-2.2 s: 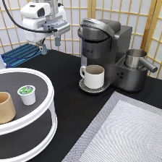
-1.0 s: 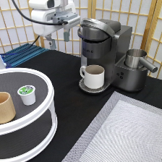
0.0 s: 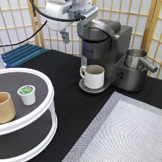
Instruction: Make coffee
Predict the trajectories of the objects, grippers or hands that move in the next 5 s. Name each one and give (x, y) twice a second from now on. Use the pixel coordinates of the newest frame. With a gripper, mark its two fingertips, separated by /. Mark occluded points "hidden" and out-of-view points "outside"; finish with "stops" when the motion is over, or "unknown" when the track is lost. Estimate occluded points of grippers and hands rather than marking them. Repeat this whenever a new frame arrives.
grey coffee machine lid with silver handle: (98, 30) (98, 30) (99, 24) (99, 20) (100, 18) (101, 17) stops

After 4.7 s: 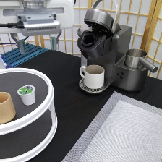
white coffee pod with green top: (27, 95) (27, 95) (27, 95) (27, 95) (27, 95) (27, 95) (27, 95) (26, 95) (30, 88) (42, 73) (56, 58)
gripper: outside outside outside outside (15, 3)/(13, 8) (18, 6)/(17, 11) (19, 12)/(17, 17) (19, 13)/(17, 19) (18, 15)/(17, 15) (24, 3)/(24, 3) outside

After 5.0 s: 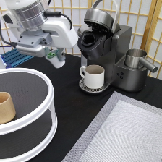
white coffee pod with green top: (56, 58) (65, 40) (73, 28) (80, 24) (84, 29) (86, 33) (86, 37) (87, 39) (87, 39) (88, 39) hidden
gripper: outside outside outside outside outside outside outside (98, 0)/(98, 0) (99, 1)/(99, 1) outside/(98, 5) outside/(75, 3)

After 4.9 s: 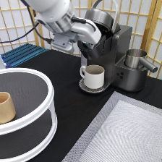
white coffee pod with green top: hidden hidden (88, 38) (88, 38) (88, 38) (89, 38) (91, 38) (93, 38) hidden hidden hidden
grey coffee machine lid with silver handle: (101, 17) (101, 17) (101, 17) (101, 17) (101, 17) (100, 19) (99, 22) (98, 26) (98, 28) stops
gripper: outside/(80, 4) outside outside outside outside outside outside outside outside outside outside

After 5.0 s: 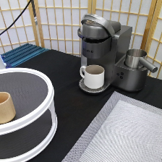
grey coffee machine lid with silver handle: (98, 27) (98, 27) (98, 28) (98, 31) (98, 32) (97, 32) (98, 31) stops
gripper: outside outside outside outside/(100, 4) (92, 7)/(93, 14) (90, 6)/(91, 13) (91, 2)/(92, 9) outside outside outside outside

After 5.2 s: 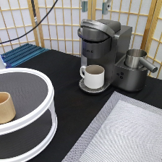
grey coffee machine lid with silver handle: (98, 30) (97, 33) stops
gripper: outside outside (93, 0)/(94, 6) outside outside outside outside outside outside outside outside

